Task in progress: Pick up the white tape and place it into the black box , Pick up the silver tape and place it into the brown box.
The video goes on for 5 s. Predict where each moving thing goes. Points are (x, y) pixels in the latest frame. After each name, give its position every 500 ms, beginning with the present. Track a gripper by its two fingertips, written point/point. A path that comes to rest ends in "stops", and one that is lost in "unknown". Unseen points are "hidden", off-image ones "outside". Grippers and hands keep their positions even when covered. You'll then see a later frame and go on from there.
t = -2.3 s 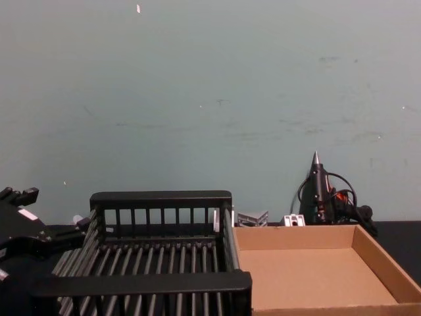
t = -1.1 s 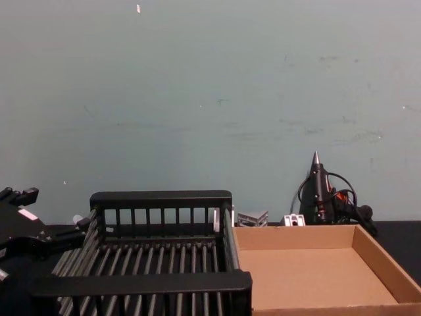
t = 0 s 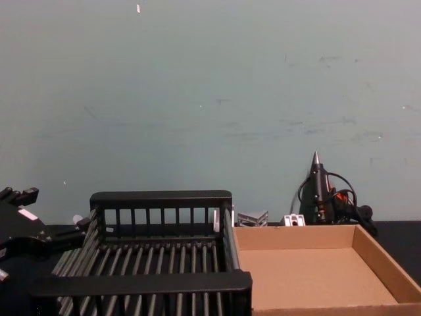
white tape roll: hidden hidden hidden (362, 250) (287, 194) (217, 184) (188, 208) (159, 232) (163, 245) (167, 257) (170, 267)
right gripper: outside outside outside (378, 225)/(384, 217) (302, 173)/(309, 166) (232, 163)/(239, 156) (203, 187)/(209, 180) (173, 211)/(180, 204) (167, 214)/(185, 198) (160, 218)/(191, 192) (163, 214)/(203, 182)

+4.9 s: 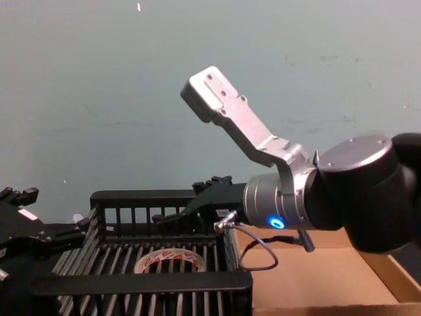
right gripper: (155, 221)/(195, 188) (194, 187)/(235, 158) (260, 206)/(300, 175) (306, 280)/(345, 241) outside outside outside outside outside outside outside

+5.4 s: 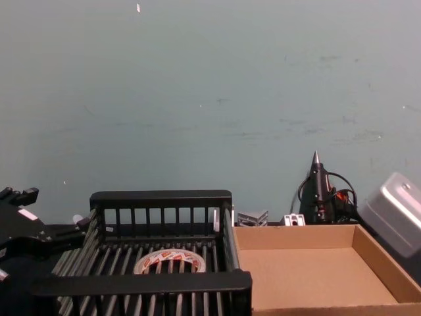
silver tape roll: hidden hidden (314, 248) (309, 222) (305, 241) (306, 256) (307, 262) stops
right gripper: outside (312, 315)/(342, 312) (316, 230)/(329, 221) (313, 209)/(323, 203) (309, 229)/(319, 223) (307, 239)/(320, 234) (300, 240)/(325, 231) (291, 244)/(333, 228) (296, 215)/(340, 199) (310, 207)/(359, 188) (333, 233)/(385, 211)

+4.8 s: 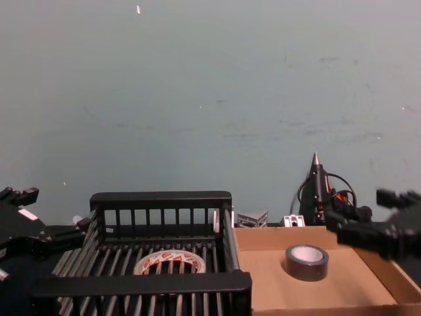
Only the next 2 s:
right gripper: (328, 221)/(380, 197) (339, 251)/(393, 232) stops

